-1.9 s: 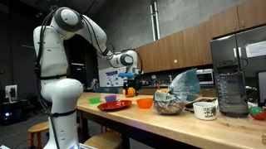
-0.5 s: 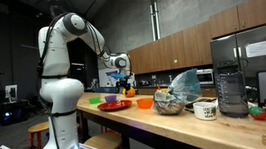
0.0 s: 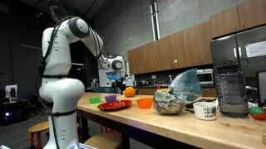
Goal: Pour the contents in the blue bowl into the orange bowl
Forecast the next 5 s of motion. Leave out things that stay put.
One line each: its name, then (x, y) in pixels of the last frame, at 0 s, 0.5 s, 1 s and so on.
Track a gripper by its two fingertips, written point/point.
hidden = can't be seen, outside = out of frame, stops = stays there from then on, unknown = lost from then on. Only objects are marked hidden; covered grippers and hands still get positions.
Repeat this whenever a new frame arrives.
gripper: (121, 95)/(115, 93) (116, 95)/(110, 94) (112, 94)/(105, 94) (110, 96)/(103, 96) (110, 98)/(103, 98) (109, 99)/(106, 99) (113, 98)/(108, 98) (113, 96)/(106, 96) (108, 96)/(100, 96) stops

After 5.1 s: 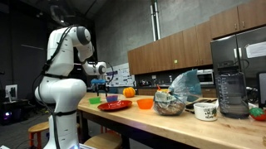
blue-purple bowl: (112, 99) (112, 99) (112, 99) (112, 99) (113, 98) (114, 98) (116, 97) (121, 96) (127, 92) (131, 91) (135, 92)
small colorful pieces: (112, 100) (112, 100) (112, 100) (112, 100) (113, 100) (114, 99) (116, 99) (121, 98) (127, 93) (131, 93) (135, 94)
gripper: (106, 96)/(99, 96) (107, 96)/(99, 96) (107, 96)/(100, 96) (108, 97)/(100, 97) (107, 98)/(104, 98) (108, 98)/(107, 98) (111, 96)/(110, 96) (116, 95)/(116, 95) (123, 91)/(122, 91) (127, 89)/(127, 89) (131, 90)/(131, 90)

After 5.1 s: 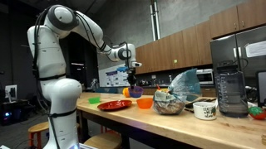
blue-purple bowl: (136, 92) (138, 91) (141, 91) (143, 90) (143, 88) (143, 87) (144, 88) stops
small colorful pieces: (136, 94) (138, 93) (141, 92) (143, 91) (144, 90) (143, 89) (144, 91) (146, 92) (146, 94) (145, 99) (145, 101)
gripper: (132, 90)/(132, 90) (134, 87)/(134, 87) (138, 87)/(137, 87) (140, 86)/(140, 85) (140, 84)/(140, 84) (140, 83)/(140, 82) (141, 83)/(140, 82) stops

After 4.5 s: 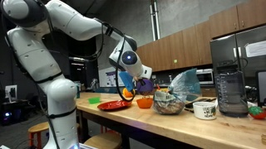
blue-purple bowl: (145, 87) (145, 86) (145, 86) (145, 85) (144, 83) (143, 81) (137, 73) (131, 76) (126, 86) (125, 93) (125, 95)
small colorful pieces: (145, 99) (145, 101) (145, 103) stops
gripper: (142, 82)/(141, 81) (141, 81)/(141, 81) (141, 80)/(141, 80) (141, 79)/(141, 78) (142, 77)/(141, 76) (139, 76)/(139, 75) (134, 69)/(133, 69) (126, 72)/(125, 72) (121, 83)/(121, 83) (121, 92)/(120, 92) (119, 97)/(119, 97)

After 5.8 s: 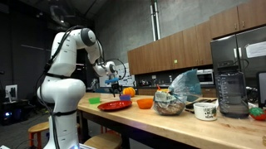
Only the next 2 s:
gripper: (121, 96)/(116, 97) (120, 93)/(112, 95) (119, 90)/(112, 92) (118, 88)/(110, 90) (116, 87)/(108, 88)

